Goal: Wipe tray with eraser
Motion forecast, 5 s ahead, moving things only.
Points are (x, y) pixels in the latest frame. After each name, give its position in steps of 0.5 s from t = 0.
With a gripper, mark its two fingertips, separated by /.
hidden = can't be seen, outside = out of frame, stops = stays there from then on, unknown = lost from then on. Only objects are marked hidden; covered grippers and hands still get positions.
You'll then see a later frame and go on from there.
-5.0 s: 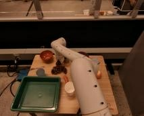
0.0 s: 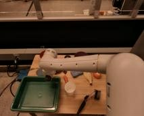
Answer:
black eraser: (48, 78) (47, 80) (47, 82) (46, 83) (46, 85) (45, 87) (45, 88) (44, 90) (44, 92) (43, 94) (43, 95)
robot's right gripper: (49, 77)/(48, 77) (46, 83)/(45, 83) (41, 88)/(40, 88) (41, 91)/(40, 91) (42, 92)/(41, 92) (42, 93)/(41, 93) (41, 94)/(40, 94) (42, 94)/(41, 94) stops

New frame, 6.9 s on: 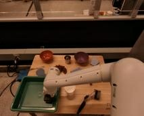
black eraser: (48, 99) (46, 103) (37, 103) (30, 102) (28, 97) (36, 93) (43, 94) (45, 100) (38, 104) (30, 102) (31, 98)
robot's right gripper: (48, 97)/(47, 97) (46, 102)/(45, 101) (38, 103)/(37, 103) (29, 102)/(28, 102) (27, 96)/(26, 96) (36, 91)/(35, 91) (44, 92)/(43, 92) (46, 97)/(45, 97) (40, 105)/(38, 105) (27, 103)/(26, 103) (28, 95)/(27, 95)

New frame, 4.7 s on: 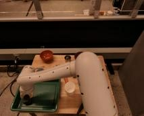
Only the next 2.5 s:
black eraser: (27, 100) (34, 97) (41, 95) (48, 92) (46, 99) (40, 101)
robot's right gripper: (26, 100)/(25, 100) (31, 93)/(30, 93) (41, 91)/(40, 91) (48, 91)/(47, 91) (47, 98)/(46, 98) (40, 100)/(39, 100)

